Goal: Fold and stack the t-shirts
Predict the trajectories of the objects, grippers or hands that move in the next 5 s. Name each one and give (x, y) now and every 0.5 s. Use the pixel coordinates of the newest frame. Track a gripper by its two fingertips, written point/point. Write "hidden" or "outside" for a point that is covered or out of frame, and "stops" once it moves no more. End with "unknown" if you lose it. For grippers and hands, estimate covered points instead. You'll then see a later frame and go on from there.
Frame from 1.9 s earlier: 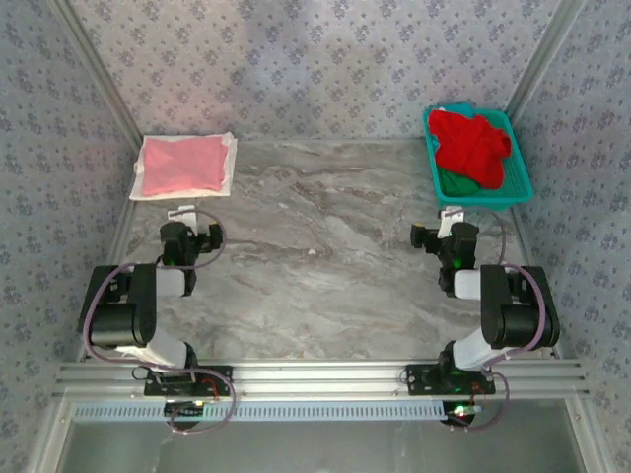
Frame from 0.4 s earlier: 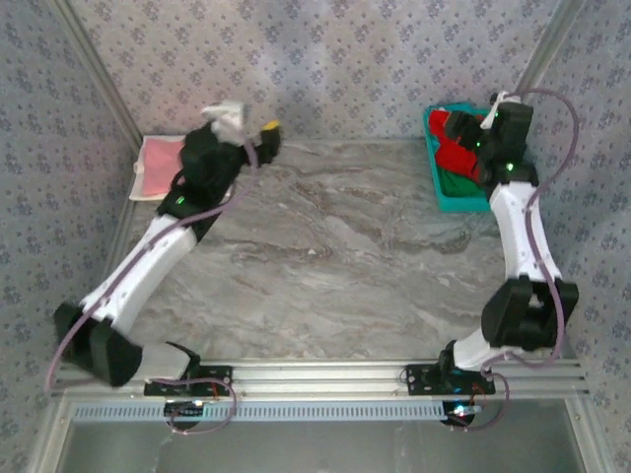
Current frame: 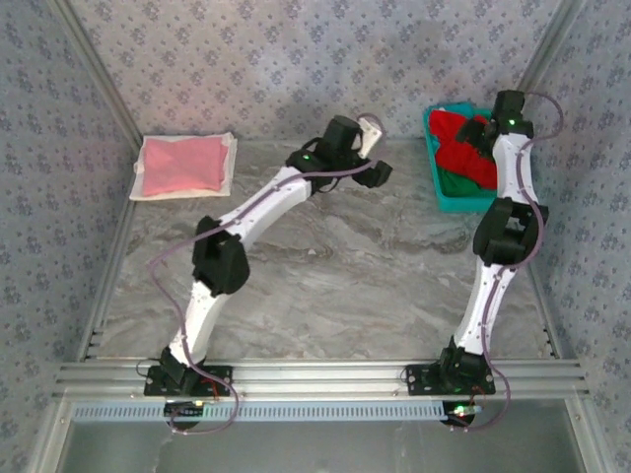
red t-shirt: (470, 147) (468, 147) (467, 121) (425, 108) (345, 187) (330, 227) (331, 232) (327, 224) (323, 226) (320, 243) (318, 249)
robot's left gripper: (360, 152)/(385, 167) (376, 174)/(399, 189) (368, 185)/(392, 200) (325, 151)/(351, 172) (294, 182)/(308, 189) (271, 214)/(291, 221) (302, 228)/(318, 234) (308, 219)/(308, 219) (284, 198)/(284, 199) (286, 170)/(296, 175) (257, 214)/(276, 219)
robot's right gripper: (464, 138)/(488, 153) (468, 153)/(477, 158) (471, 129)/(472, 130) (423, 76)/(423, 76) (342, 141)/(342, 141) (359, 192)/(373, 194) (353, 212)/(371, 216) (352, 209)/(353, 210) (348, 192)/(349, 191) (356, 170)/(369, 170) (372, 203)/(396, 204)

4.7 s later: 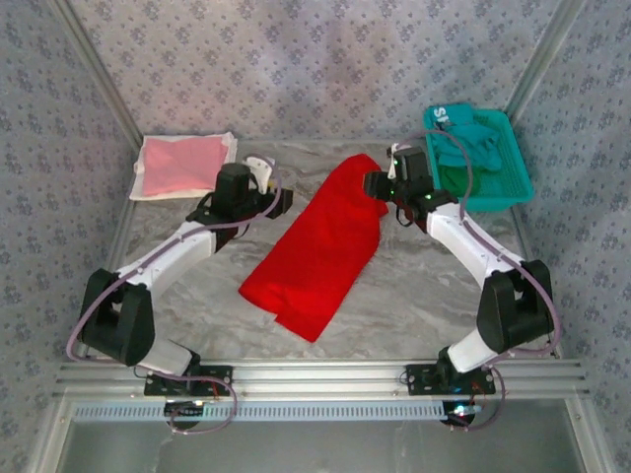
red t-shirt: (318, 249) (318, 249) (318, 249) (317, 243) (315, 235) (307, 235) (302, 238) (302, 232) (312, 203) (330, 201) (324, 209)
robot's left gripper: (273, 186)/(290, 191) (250, 243)/(269, 246) (257, 267)/(270, 268) (260, 261)/(260, 261) (264, 233)/(264, 233) (242, 239)/(242, 239) (243, 238)/(243, 238) (235, 233)/(235, 233) (213, 174)/(213, 174) (205, 153)/(205, 153) (225, 183)/(244, 185)
robot's right gripper: (369, 180)/(390, 182) (376, 229)/(401, 232) (375, 237)/(394, 242) (367, 227)/(367, 227) (365, 207)/(383, 209) (367, 214)/(388, 218) (343, 183)/(364, 185) (359, 188)/(360, 188) (395, 146)/(396, 146) (425, 158)/(427, 158) (386, 184)/(408, 188)

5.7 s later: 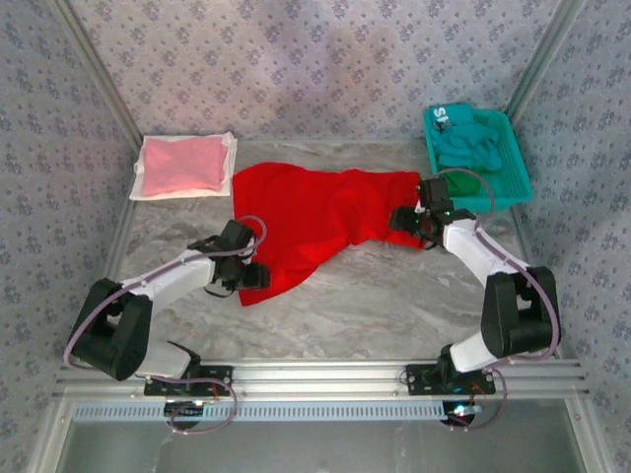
red t-shirt: (315, 221) (316, 218) (314, 215) (311, 220) (309, 228) (305, 241) (304, 261) (304, 261) (304, 260) (305, 257) (308, 249)
robot's left gripper: (247, 283)/(265, 282) (255, 284)/(255, 284) (228, 252)/(228, 252) (199, 207)/(199, 207) (158, 156)/(158, 156) (207, 157)/(221, 157) (214, 221)/(231, 217) (226, 252)/(243, 250) (220, 249)/(238, 246) (208, 221)/(226, 217) (195, 181)/(213, 177)
robot's right gripper: (396, 221)/(419, 228) (406, 240)/(426, 248) (408, 228)/(409, 228) (428, 199)/(428, 199) (460, 174)/(461, 174) (403, 160)/(420, 172) (380, 237)/(397, 241) (378, 288)/(391, 291) (382, 269)/(382, 269) (382, 174)/(382, 174) (373, 105)/(380, 109)

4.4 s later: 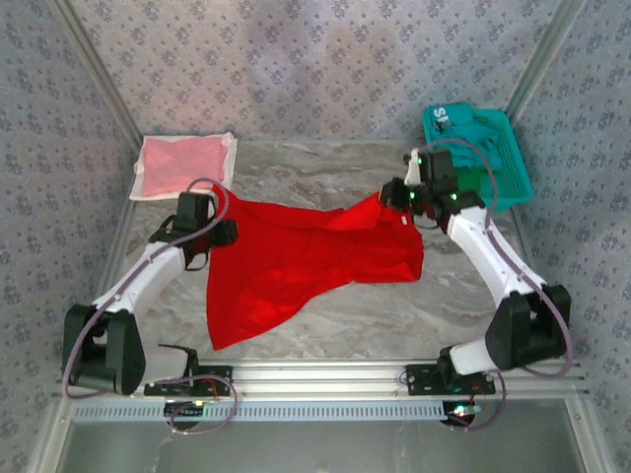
red t-shirt: (305, 259) (307, 251) (309, 245) (309, 245) (309, 245) (309, 242) (310, 239) stops
robot's left gripper: (213, 233)/(231, 229) (197, 188)/(215, 184) (192, 211)/(211, 204) (214, 302)/(232, 293) (221, 320)/(229, 316) (214, 300)/(214, 300) (214, 298)/(214, 298) (213, 297)/(213, 297) (211, 292)/(211, 292) stops
robot's right gripper: (382, 195)/(383, 195) (380, 115)/(380, 115) (373, 131)/(384, 138) (383, 226)/(397, 228) (378, 227)/(393, 229) (378, 223)/(383, 223) (340, 212)/(354, 211) (337, 223)/(338, 223) (342, 215)/(342, 215) (365, 211)/(376, 212) (375, 218)/(388, 218)

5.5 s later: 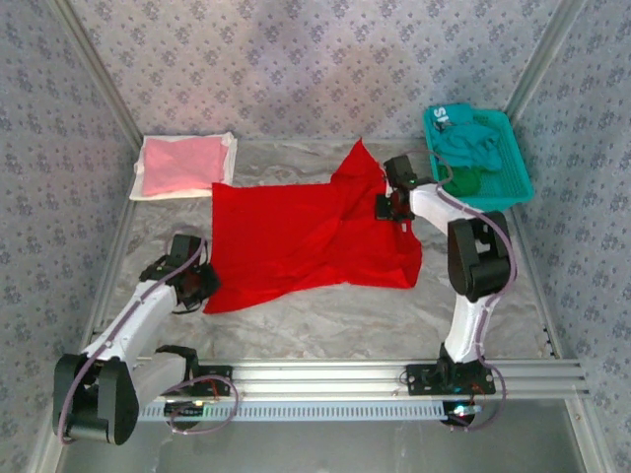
red t-shirt: (312, 236) (315, 222) (318, 232) (319, 234) (316, 230) (312, 235) (311, 235) (311, 236) stops
robot's left gripper: (210, 287)/(210, 287) (204, 261)/(204, 261) (175, 207)/(175, 207) (177, 153)/(177, 153) (206, 141)/(209, 139) (198, 130)/(219, 120) (202, 242)/(217, 233) (189, 253)/(189, 253) (187, 260)/(187, 260) (184, 274)/(187, 270) (220, 238)/(224, 236)
robot's right gripper: (386, 214)/(386, 214) (401, 192)/(401, 192) (477, 196)/(478, 196) (487, 122)/(487, 122) (421, 70)/(423, 70) (388, 110)/(411, 113) (374, 201)/(380, 201) (375, 232)/(378, 233) (409, 237)/(411, 238) (404, 222)/(412, 225) (378, 229)/(386, 231)

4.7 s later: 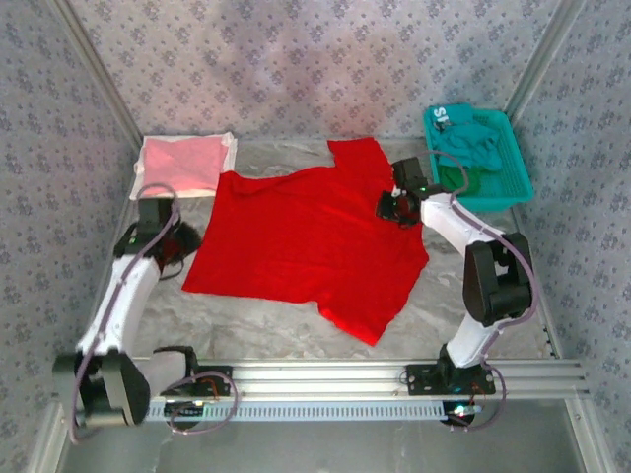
robot's left gripper: (188, 245)/(194, 240) (222, 251)/(225, 249) (228, 276)/(230, 275) (223, 223)/(231, 218) (230, 212)/(240, 207) (223, 177)/(227, 174) (204, 186)/(218, 178) (203, 298)/(223, 287) (197, 330)/(216, 312) (201, 327)/(205, 324) (206, 299)/(206, 299)
robot's right gripper: (383, 211)/(391, 213) (378, 256)/(387, 258) (406, 266)/(415, 270) (404, 261)/(414, 266) (404, 257)/(414, 262) (403, 255)/(413, 260) (395, 246)/(409, 251) (397, 300)/(418, 307) (401, 329)/(425, 341) (402, 341)/(413, 346) (398, 321)/(398, 321)

